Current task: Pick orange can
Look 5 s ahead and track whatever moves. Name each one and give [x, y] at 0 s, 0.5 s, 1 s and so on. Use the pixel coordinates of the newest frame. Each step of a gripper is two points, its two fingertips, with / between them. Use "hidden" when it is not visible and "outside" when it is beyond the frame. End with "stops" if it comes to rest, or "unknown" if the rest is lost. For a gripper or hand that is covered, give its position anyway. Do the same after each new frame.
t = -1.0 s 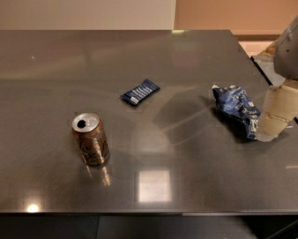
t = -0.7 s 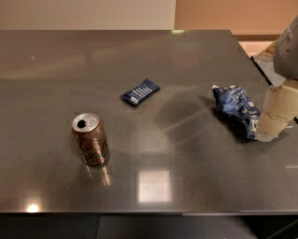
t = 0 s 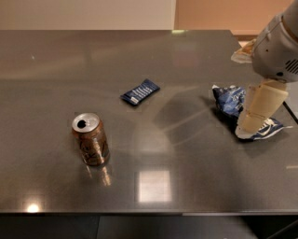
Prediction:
orange soda can: [91, 139] [91, 139] [91, 139] [91, 139] [91, 139] [91, 139] [91, 139] [91, 139] [91, 139] [93, 129] [98, 113]
robot gripper: [242, 136]/[232, 58] [212, 135]/[200, 58] [180, 138]/[167, 62] [151, 142]/[138, 68] [128, 146]/[117, 75] [116, 152]/[104, 82] [106, 160]/[92, 90] [98, 161]/[84, 100] [88, 148]/[80, 115] [90, 135]/[84, 104] [96, 119]/[89, 87]

